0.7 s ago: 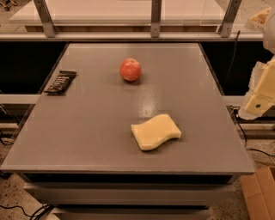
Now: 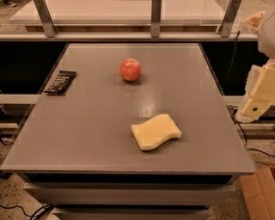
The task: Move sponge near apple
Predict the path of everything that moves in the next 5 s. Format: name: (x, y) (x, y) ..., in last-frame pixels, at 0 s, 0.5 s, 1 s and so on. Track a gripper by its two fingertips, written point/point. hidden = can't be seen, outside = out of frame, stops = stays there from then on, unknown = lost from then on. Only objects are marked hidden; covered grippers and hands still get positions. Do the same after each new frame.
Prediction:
yellow sponge: (156, 131) (156, 131) (156, 131) (156, 131) (156, 131) (156, 131) (156, 131) (154, 131) (150, 128) (145, 123) (141, 115)
robot gripper: (239, 27)/(241, 120) (202, 56)/(218, 141) (165, 84)/(195, 162) (160, 84)/(193, 162) (143, 86)/(185, 159) (128, 92)/(179, 154) (122, 98)/(175, 150) (130, 104)/(171, 147) (138, 107)/(165, 139) (143, 106)/(160, 129) (141, 101)/(156, 122)

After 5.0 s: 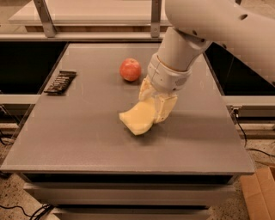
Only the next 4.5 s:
yellow sponge: (141, 115) (136, 109) (131, 103) (137, 100) (145, 96) (148, 90) (149, 87) (149, 85) (149, 85) (147, 82)
robot gripper: (141, 101)/(156, 122) (136, 95)/(149, 116) (131, 90)/(143, 109) (138, 87)/(149, 106) (146, 84)/(156, 102) (150, 78)/(158, 96) (151, 76)/(159, 93) (151, 75)/(158, 92) (151, 75)/(158, 92) (149, 72)/(157, 89)

